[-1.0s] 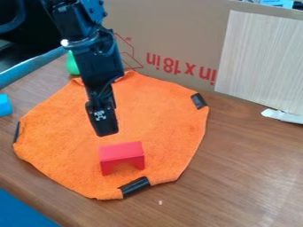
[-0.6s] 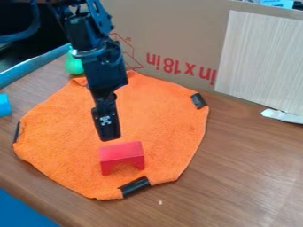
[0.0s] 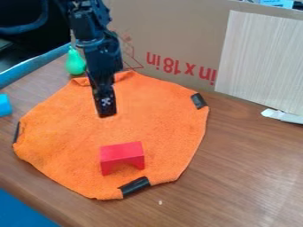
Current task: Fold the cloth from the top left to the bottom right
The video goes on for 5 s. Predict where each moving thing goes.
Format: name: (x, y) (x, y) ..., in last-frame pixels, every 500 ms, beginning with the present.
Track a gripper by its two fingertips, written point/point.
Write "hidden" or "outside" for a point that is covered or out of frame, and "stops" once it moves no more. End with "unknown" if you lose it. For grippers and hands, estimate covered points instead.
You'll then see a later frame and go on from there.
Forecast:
black robot gripper: (108, 116)/(106, 97) (100, 94)/(99, 78) (96, 88)/(96, 73) (98, 88)/(97, 74) (100, 89)/(99, 74) (102, 87)/(101, 73) (104, 86)/(103, 73) (107, 85)/(105, 75) (109, 85)/(107, 79) (114, 79)/(113, 74) (123, 99)/(122, 93)

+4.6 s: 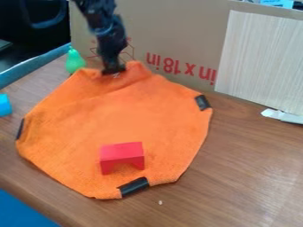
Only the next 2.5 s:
orange cloth: (115, 129) (117, 134) (119, 139) (123, 145) (127, 151) (131, 155)
black robot gripper: (116, 78)/(114, 73) (125, 104)/(124, 97) (134, 130)/(133, 122) (136, 155)/(136, 146) (134, 179)/(134, 171) (131, 199)/(132, 190)

